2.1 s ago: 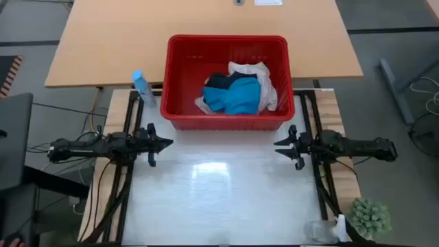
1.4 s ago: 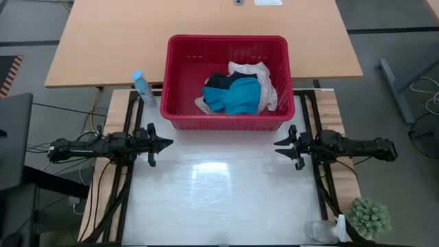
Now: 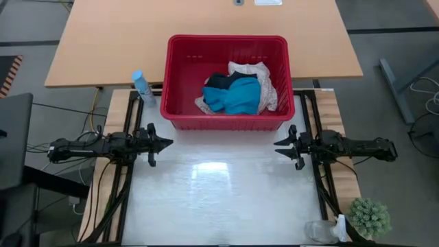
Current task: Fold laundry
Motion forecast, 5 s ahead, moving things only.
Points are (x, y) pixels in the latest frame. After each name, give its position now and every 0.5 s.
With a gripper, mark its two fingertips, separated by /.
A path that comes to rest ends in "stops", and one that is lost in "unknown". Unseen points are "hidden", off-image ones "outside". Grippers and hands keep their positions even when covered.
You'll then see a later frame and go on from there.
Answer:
robot's left gripper: (174, 143)/(174, 143) (174, 143)/(174, 143) (174, 142)/(174, 142) (172, 137)/(172, 137) (152, 108)/(152, 108) (152, 112)/(152, 112) (160, 116)/(160, 118) (176, 111)/(177, 114) (194, 104)/(196, 108) (200, 104)/(203, 107) (200, 103)/(202, 105)
robot's right gripper: (274, 151)/(273, 145) (274, 150)/(273, 144) (274, 149)/(273, 143) (276, 146)/(275, 139) (297, 119)/(299, 112) (291, 98)/(292, 92) (258, 84)/(265, 77) (243, 69)/(252, 63) (250, 81)/(259, 74) (254, 85)/(264, 81) (251, 95)/(258, 91)

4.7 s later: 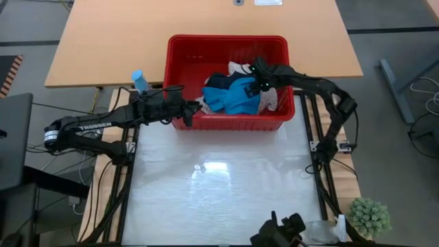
blue shorts: (235, 97) (235, 97) (232, 95) (226, 96) (222, 97) (221, 97) (220, 97) (219, 98) (219, 98) (217, 97) (205, 104)
dark navy garment: (229, 86) (229, 86) (227, 86) (225, 88) (223, 91) (225, 94) (228, 97) stops
robot's left gripper: (200, 103)/(202, 105) (200, 103)/(202, 105) (199, 103)/(202, 106) (195, 102)/(197, 106) (189, 100)/(192, 104) (196, 92)/(199, 97) (200, 87)/(203, 96) (206, 85)/(207, 94) (209, 89)/(209, 95) (205, 89)/(205, 89) (187, 88)/(187, 88)
robot's right gripper: (253, 89)/(262, 85) (253, 93)/(255, 92) (244, 84)/(244, 83) (227, 89)/(228, 89) (228, 86)/(229, 85) (223, 86)/(224, 86) (222, 89)/(223, 89) (221, 92)/(222, 91) (221, 93)/(222, 92) (225, 86)/(227, 84) (229, 81)/(233, 74)

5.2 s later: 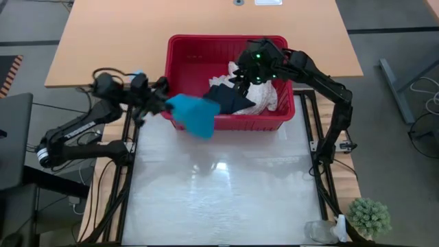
blue shorts: (195, 115) (158, 166) (166, 175) (172, 211) (189, 211) (200, 198) (203, 196) (203, 196) (203, 196) (204, 197) (206, 200)
robot's left gripper: (171, 107)/(171, 107) (152, 142)/(152, 142) (164, 171)/(164, 171) (162, 202)/(162, 202) (192, 175)/(192, 175) (209, 160)/(209, 162) (211, 158)/(211, 163) (211, 158)/(211, 163) (211, 157)/(211, 162) (213, 156)/(212, 161) (197, 157)/(196, 162)
robot's right gripper: (228, 81)/(233, 74) (223, 95)/(226, 88) (225, 119)/(227, 111) (221, 136)/(224, 128) (223, 148)/(226, 140) (226, 158)/(230, 149) (216, 165)/(219, 157) (212, 162)/(215, 153) (211, 164)/(213, 157) (213, 163)/(213, 163) (221, 170)/(221, 169)

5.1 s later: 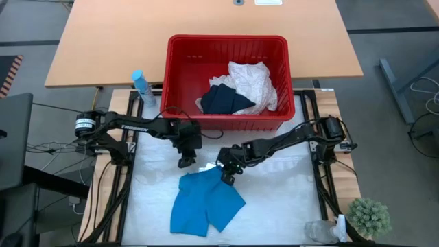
blue shorts: (206, 201) (207, 203) (208, 202) (208, 200) (208, 199) (209, 198) (209, 198) (209, 198) (208, 197) (206, 190) (204, 179)
robot's left gripper: (196, 159)/(195, 164) (186, 167)/(187, 171) (182, 155)/(185, 158) (174, 162)/(178, 164) (172, 176)/(177, 176) (173, 176)/(177, 175) (173, 176)/(177, 176) (179, 181)/(183, 180) (182, 179)/(183, 179) (185, 165)/(185, 165) (187, 155)/(187, 155)
robot's right gripper: (222, 170)/(222, 170) (225, 172)/(225, 172) (224, 169)/(225, 169) (224, 168)/(224, 167) (222, 165)/(222, 165) (220, 164)/(221, 164) (220, 164)/(220, 164) (219, 164)/(219, 164) (219, 164)/(219, 164) (217, 161)/(217, 160) (207, 155)/(207, 154)

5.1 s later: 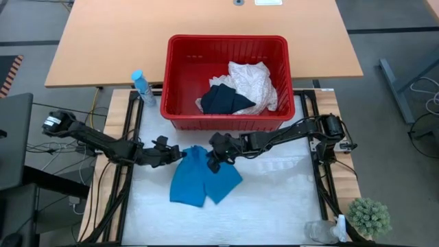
blue shorts: (204, 177) (201, 167) (200, 163) (200, 160) (200, 158) (200, 157) stops
robot's left gripper: (187, 153)/(187, 153) (191, 146)/(191, 146) (192, 142)/(192, 142) (192, 140)/(192, 140) (192, 139)/(192, 139) (191, 139)/(191, 139) (192, 138)/(192, 138) (192, 140)/(192, 140) (190, 136)/(191, 136) stops
robot's right gripper: (206, 154)/(206, 154) (201, 146)/(201, 146) (199, 144)/(199, 143) (198, 142)/(198, 141) (195, 143)/(195, 143) (192, 143)/(193, 143) stops

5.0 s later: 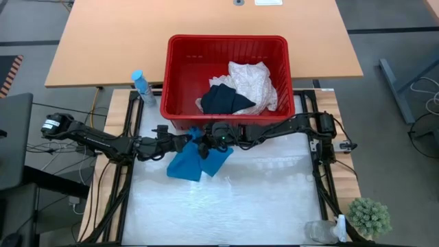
robot's left gripper: (190, 135)/(193, 136) (191, 135)/(193, 137) (194, 138)/(196, 139) (197, 139)/(199, 140) (197, 139)/(197, 139) (200, 138)/(200, 138) (198, 138)/(198, 138) (197, 134)/(196, 134) (197, 135)/(196, 136) (196, 139)/(196, 139) (195, 147)/(195, 147)
robot's right gripper: (193, 140)/(194, 140) (193, 141)/(193, 141) (193, 141)/(193, 141) (193, 143)/(194, 143) (195, 148)/(196, 146) (216, 144)/(217, 140) (218, 141)/(219, 134) (220, 150)/(221, 139) (216, 143)/(218, 133) (217, 144)/(218, 132) (222, 146)/(222, 135)

